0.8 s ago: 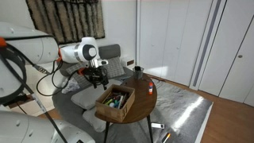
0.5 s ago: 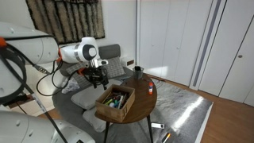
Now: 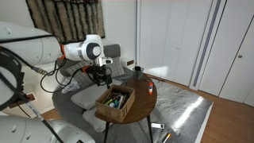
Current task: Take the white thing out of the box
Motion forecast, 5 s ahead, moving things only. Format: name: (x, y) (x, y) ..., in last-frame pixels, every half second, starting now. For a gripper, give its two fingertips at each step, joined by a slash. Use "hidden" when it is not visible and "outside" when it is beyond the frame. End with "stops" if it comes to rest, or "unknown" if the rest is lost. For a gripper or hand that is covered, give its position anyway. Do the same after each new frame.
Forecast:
white marker pen: (121, 102) (121, 102) (121, 102) (121, 102) (121, 102) (120, 102) (119, 101) (124, 95) (128, 86) (134, 77) (139, 74)
gripper: (109, 88)/(100, 86) (117, 95)/(108, 92) (126, 103)/(118, 99) (127, 101)/(123, 99) (126, 99)/(119, 97) (124, 101)/(121, 100) (124, 97)/(122, 96) (133, 86)/(131, 85) (136, 84)/(134, 82) (144, 72)/(143, 71) (146, 73)/(145, 72)

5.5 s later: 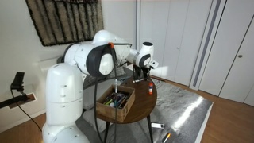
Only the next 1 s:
white marker pen: (139, 81) (142, 83) (143, 86)

